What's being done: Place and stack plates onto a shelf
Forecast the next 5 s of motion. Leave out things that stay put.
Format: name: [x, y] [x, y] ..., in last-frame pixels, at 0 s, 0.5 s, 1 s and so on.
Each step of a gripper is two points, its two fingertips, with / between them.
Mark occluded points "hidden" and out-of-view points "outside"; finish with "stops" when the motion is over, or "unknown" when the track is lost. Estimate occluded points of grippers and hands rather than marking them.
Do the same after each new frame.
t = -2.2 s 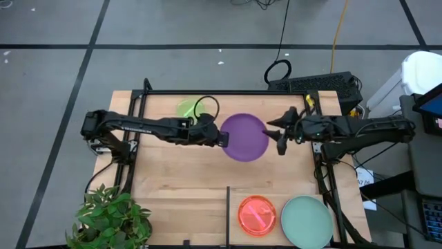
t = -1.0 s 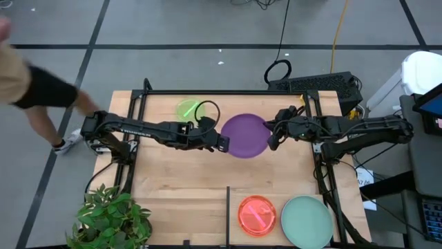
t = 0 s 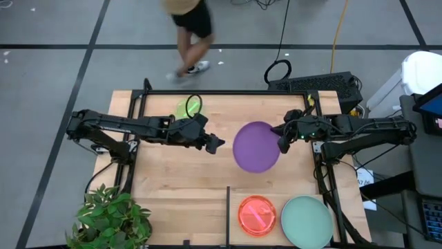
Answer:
purple plate: [256, 147] [276, 161] [296, 185] [305, 201] [307, 210] [308, 216] [310, 223] stops
robot's left gripper: [218, 138]/[225, 141] [214, 138]/[221, 141] [214, 139]/[221, 143] [213, 142]/[220, 147] [210, 148]/[217, 153] [209, 150]/[215, 156] [209, 150]/[215, 156] [209, 150]/[215, 156] [208, 146]/[215, 152] [197, 117]/[206, 120] [184, 114]/[192, 113]
robot's right gripper: [271, 129]/[271, 129] [282, 139]/[282, 139] [294, 160]/[294, 160] [299, 174]/[299, 174] [300, 185]/[300, 185] [302, 194]/[302, 194] [300, 200]/[300, 200] [299, 200]/[299, 199] [299, 202]/[298, 199] [299, 203]/[298, 200] [302, 197]/[301, 194]

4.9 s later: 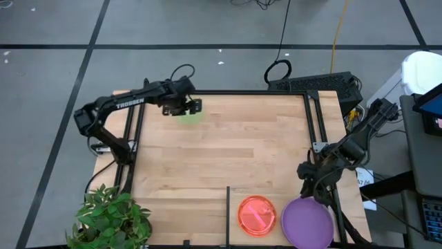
translucent green plate: [191, 111] [191, 111] [191, 111] [191, 111] [192, 111] [194, 111] [208, 108] [226, 112] [241, 123] [256, 138] [264, 170]
robot's left gripper: [187, 114]/[196, 113] [181, 120]/[189, 117] [181, 124]/[188, 120] [182, 124]/[188, 119] [182, 122]/[185, 120] [183, 121]/[184, 121] [194, 115]/[194, 115] [218, 116]/[218, 116] [233, 122]/[233, 122] [235, 131]/[235, 131] [247, 160]/[247, 160]
robot's right gripper: [302, 198]/[301, 195] [304, 193]/[303, 190] [303, 190]/[302, 187] [303, 190]/[302, 187] [303, 190]/[302, 187] [303, 190]/[302, 187] [303, 190]/[302, 187] [300, 187]/[299, 184] stops

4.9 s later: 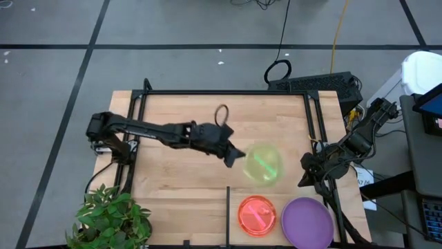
translucent green plate: [263, 165] [263, 185] [262, 197] [265, 207] [266, 213] [263, 212] [261, 211] [260, 212] [257, 214] stops
robot's left gripper: [245, 154]/[245, 154] [249, 173]/[249, 173] [250, 179]/[250, 179] [257, 183]/[257, 183] [260, 199]/[260, 200] [254, 189]/[254, 189] [250, 195]/[250, 195] [251, 196]/[251, 198] [251, 196]/[252, 198] [261, 190]/[262, 192] [261, 149]/[261, 152]
robot's right gripper: [299, 186]/[299, 186] [298, 185]/[298, 185] [298, 185]/[298, 185] [298, 185]/[298, 185] [298, 185]/[298, 185] [298, 185]/[298, 185] [299, 184]/[299, 184] [299, 183]/[299, 183] [299, 183]/[299, 183] [295, 185]/[295, 185] [291, 167]/[291, 167]

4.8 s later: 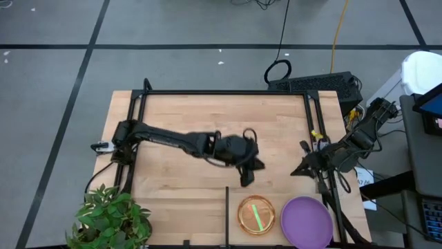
robot's left gripper: [264, 167]/[265, 170] [253, 141]/[253, 141] [239, 139]/[239, 139] [215, 137]/[215, 137] [209, 137]/[209, 137] [210, 139]/[210, 139] [204, 147]/[204, 147] [194, 151]/[194, 151] [188, 149]/[188, 149] stops
robot's right gripper: [291, 176]/[291, 176] [290, 148]/[290, 148] [284, 150]/[284, 150] [277, 157]/[277, 157] [277, 158]/[277, 158] [276, 159]/[276, 159] [277, 158]/[277, 158] [276, 159]/[276, 159] [277, 156]/[277, 156] [278, 155]/[278, 155] [281, 154]/[281, 154]

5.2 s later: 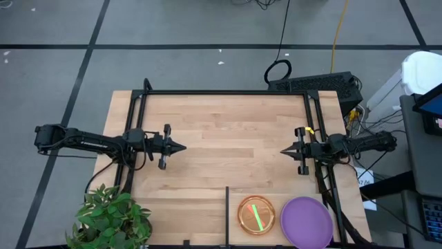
robot's left gripper: [186, 149]/[186, 149] [186, 149]/[186, 149] [185, 144]/[185, 144] [181, 141]/[181, 141] [177, 135]/[177, 135] [176, 137]/[176, 137] [173, 139]/[173, 139] stops

